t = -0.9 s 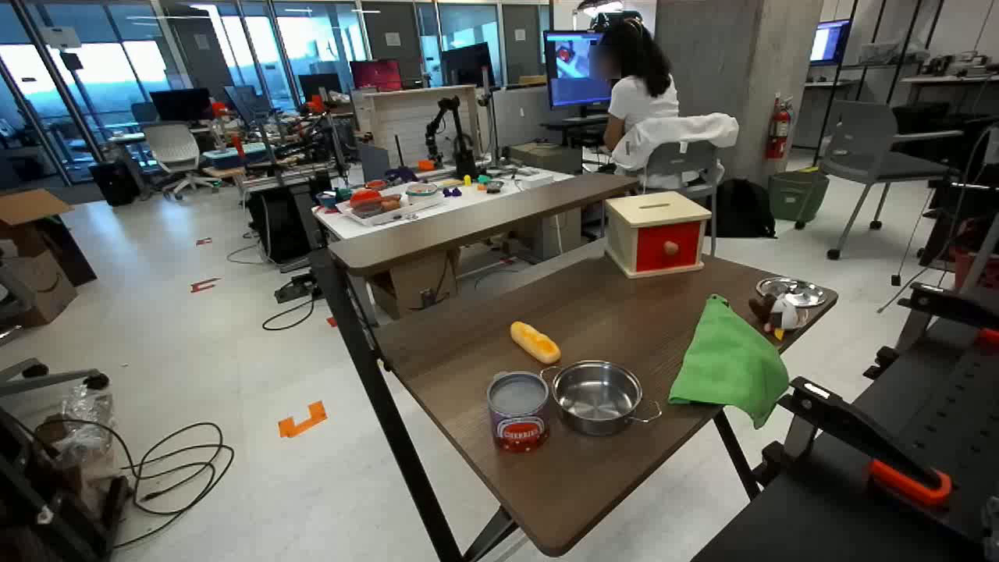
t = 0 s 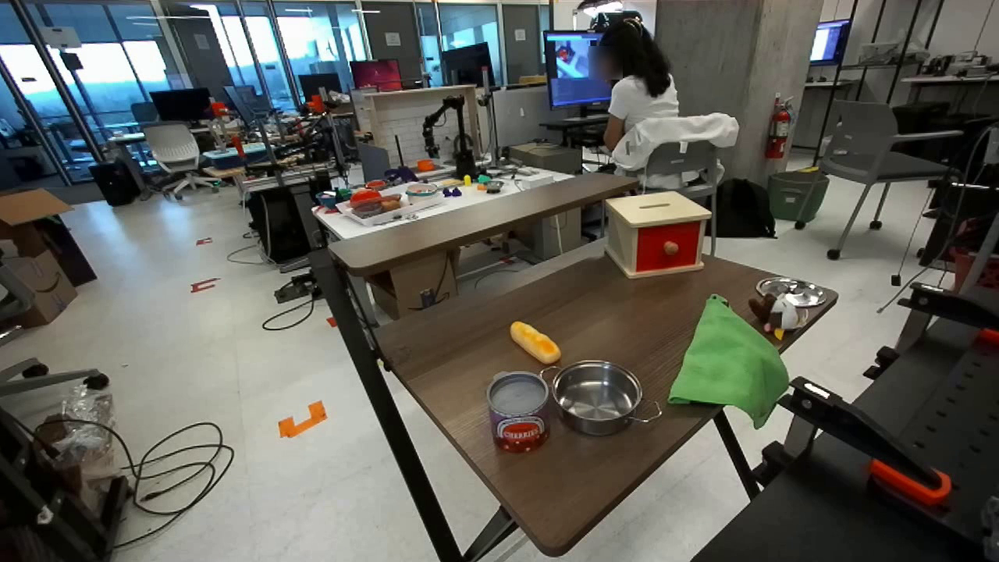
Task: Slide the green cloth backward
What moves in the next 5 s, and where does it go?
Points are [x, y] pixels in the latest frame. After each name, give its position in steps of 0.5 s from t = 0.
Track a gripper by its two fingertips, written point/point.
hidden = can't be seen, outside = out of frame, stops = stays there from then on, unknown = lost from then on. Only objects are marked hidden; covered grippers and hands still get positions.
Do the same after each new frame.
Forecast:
gripper: outside outside [983, 46]/[940, 63] [871, 174]/[821, 194] [836, 269]/[784, 289] [814, 296]/[762, 315] [808, 290]/[755, 308] [774, 294]/[726, 313] [767, 317]/[724, 340] [751, 333]/[713, 359] [740, 346]/[704, 372]

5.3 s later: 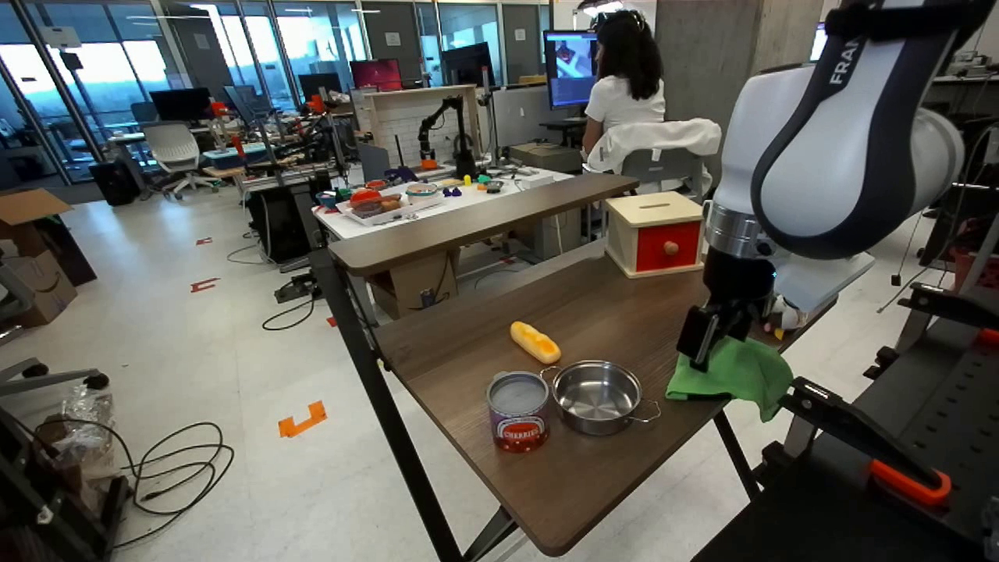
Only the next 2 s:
green cloth: [729, 362] [697, 343] [662, 328] [625, 320] [602, 315]
gripper: [733, 347]/[698, 374] [698, 342]/[664, 367] [646, 323]/[612, 346] [610, 313]/[574, 336] [596, 306]/[558, 328]

